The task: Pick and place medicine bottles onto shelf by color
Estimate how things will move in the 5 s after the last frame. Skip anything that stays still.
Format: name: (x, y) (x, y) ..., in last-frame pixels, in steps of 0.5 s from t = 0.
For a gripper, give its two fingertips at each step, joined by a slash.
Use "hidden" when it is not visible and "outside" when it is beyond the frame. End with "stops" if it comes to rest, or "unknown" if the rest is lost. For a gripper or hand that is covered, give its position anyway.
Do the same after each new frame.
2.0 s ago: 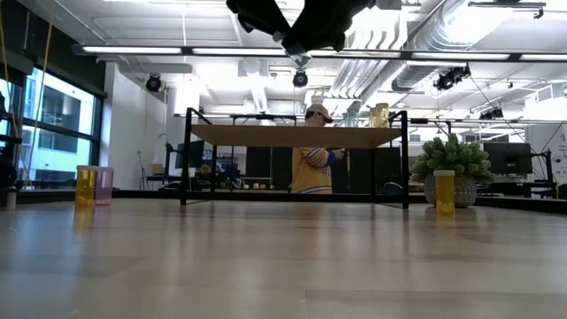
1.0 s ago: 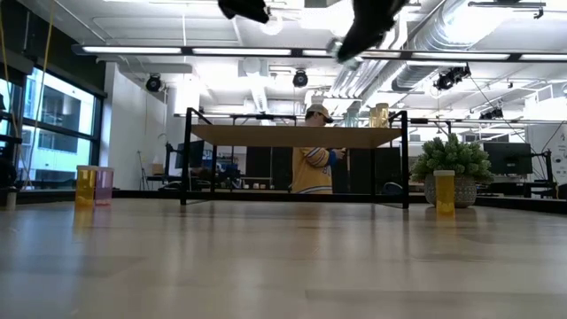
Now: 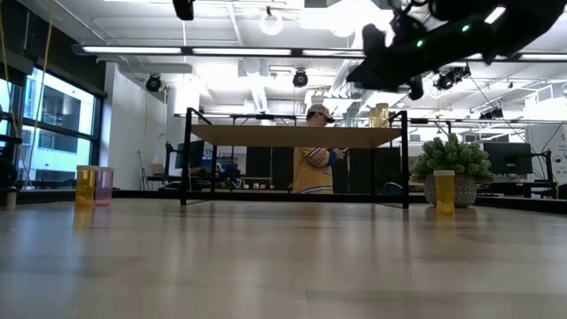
clear blue medicine bottle: (356, 83) (361, 101) (356, 99) (353, 100) (355, 106) (356, 111) stops
robot's right gripper: (347, 81)/(353, 86) (356, 99)/(364, 102) (353, 103)/(360, 106) (354, 101)/(362, 103) (350, 97)/(360, 98) (353, 110)/(363, 112) (349, 115)/(358, 117) (348, 115)/(357, 117) (346, 117)/(359, 120) (341, 116)/(362, 121) (341, 115)/(361, 121)

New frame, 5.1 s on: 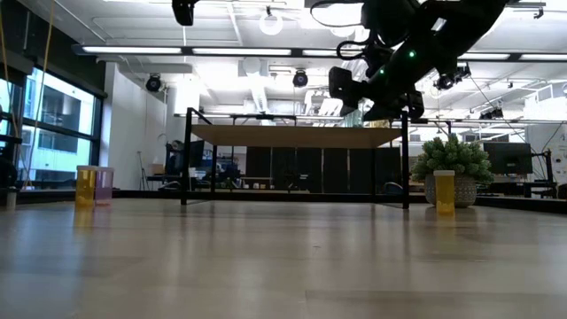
robot's right gripper: (341, 114)/(361, 120) (339, 108)/(359, 114) (340, 104)/(360, 109) (337, 87)/(356, 92) (321, 15)/(333, 32) outside outside outside (429, 104)/(447, 113) (435, 167)/(461, 170) (432, 189)/(454, 189)

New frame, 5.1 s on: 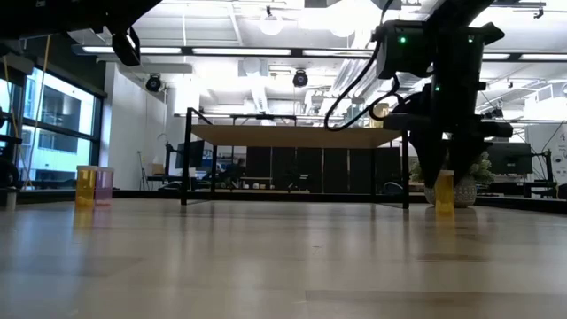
amber medicine bottle: (445, 192) (445, 192) (368, 118) (316, 81) (315, 101) (326, 121) stops
robot's right gripper: (431, 188)/(451, 188) (434, 188)/(449, 188) (386, 146)/(396, 150) (314, 65)/(322, 70) (310, 101)/(318, 102) (323, 119)/(331, 119) (323, 121)/(331, 121) (322, 121)/(330, 122) (317, 120)/(332, 122) (310, 99)/(325, 103) (297, 59)/(305, 70)

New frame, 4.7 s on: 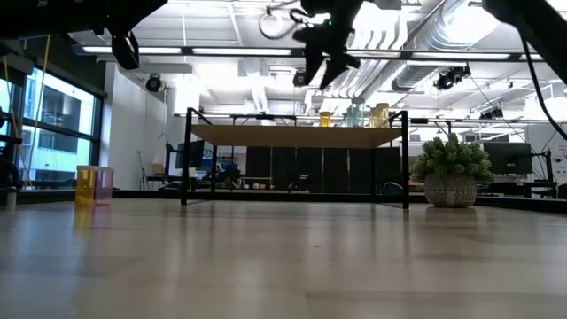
robot's left gripper: outside outside outside outside outside (137, 67)/(142, 54) (70, 114)/(82, 113) (83, 132)/(98, 133) (75, 165)/(90, 167) (82, 170)/(93, 173) (84, 174)/(94, 177)
robot's right gripper: (306, 85)/(320, 91) (305, 18)/(311, 39) (339, 2)/(337, 29) (339, 5)/(337, 30) (339, 5)/(337, 30) (339, 5)/(337, 31) (342, 14)/(340, 39) (360, 33)/(359, 36) (361, 53)/(361, 53) stops

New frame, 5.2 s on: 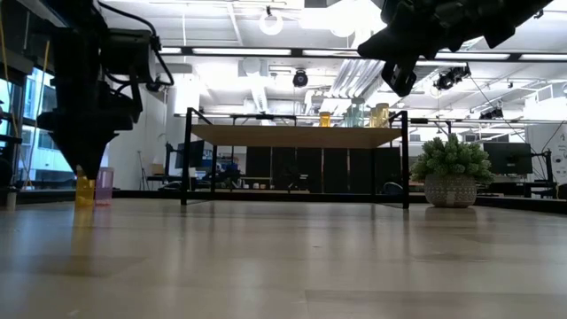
amber medicine bottle: (86, 186) (86, 186) (82, 182) (123, 99) (172, 89) (220, 101) (268, 113) stops
robot's left gripper: (81, 177)/(91, 180) (86, 177)/(95, 179) (85, 177)/(92, 178) (110, 108)/(114, 101) (227, 48)/(230, 42) (272, 96)/(274, 96) (268, 104)/(270, 104) (272, 103)/(273, 103) (274, 100)/(276, 99) (275, 79)/(280, 73) outside

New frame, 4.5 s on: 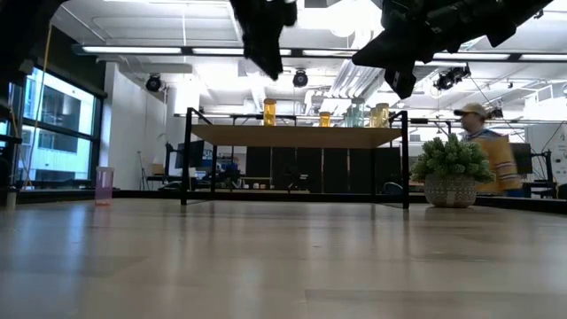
amber medicine bottle: (269, 114) (269, 114) (269, 114) (269, 114) (269, 114) (269, 114) (269, 114) (270, 114) (274, 106) (291, 107) (311, 111)
robot's left gripper: (275, 79)/(280, 73) outside outside outside outside outside outside outside outside outside outside
robot's right gripper: (354, 61)/(354, 61) (350, 50)/(350, 50) (299, 25)/(303, 36) (260, 90)/(279, 99) (260, 99)/(279, 105) (259, 95)/(276, 103) (261, 98)/(275, 105) (264, 100)/(273, 104) (265, 94)/(271, 98) (313, 79)/(321, 81) (322, 87)/(331, 89)

